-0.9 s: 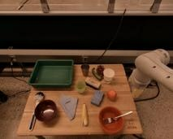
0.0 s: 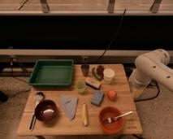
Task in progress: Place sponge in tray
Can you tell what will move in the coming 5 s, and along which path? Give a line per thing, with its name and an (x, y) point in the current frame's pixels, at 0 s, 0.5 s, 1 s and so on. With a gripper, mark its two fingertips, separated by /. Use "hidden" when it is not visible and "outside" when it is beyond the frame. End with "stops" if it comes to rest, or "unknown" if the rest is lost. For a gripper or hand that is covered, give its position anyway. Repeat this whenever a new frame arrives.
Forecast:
robot's right gripper: (133, 99)/(129, 83) (133, 99)/(129, 83) (133, 99)/(129, 83) (133, 99)/(128, 83) (119, 99)/(112, 84) (110, 100)/(101, 87) (105, 103)/(96, 91) (103, 103)/(93, 93) (102, 104)/(90, 95) (101, 102)/(89, 95) (102, 100)/(91, 94)

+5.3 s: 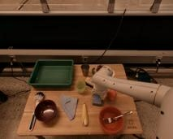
blue sponge: (98, 98) (98, 98) (94, 92) (88, 89) (83, 85) (78, 77) (74, 69) (65, 66) (59, 69) (58, 70) (59, 71)
robot's right gripper: (100, 99)/(95, 97) (99, 97)/(98, 97) (95, 92)/(94, 92) (85, 87)/(84, 86) (85, 87)/(84, 86) (84, 83)/(83, 82) (77, 70)/(76, 70) (66, 66)/(65, 66) (63, 71)/(53, 68) (67, 72)/(51, 66) (67, 75)/(52, 68)

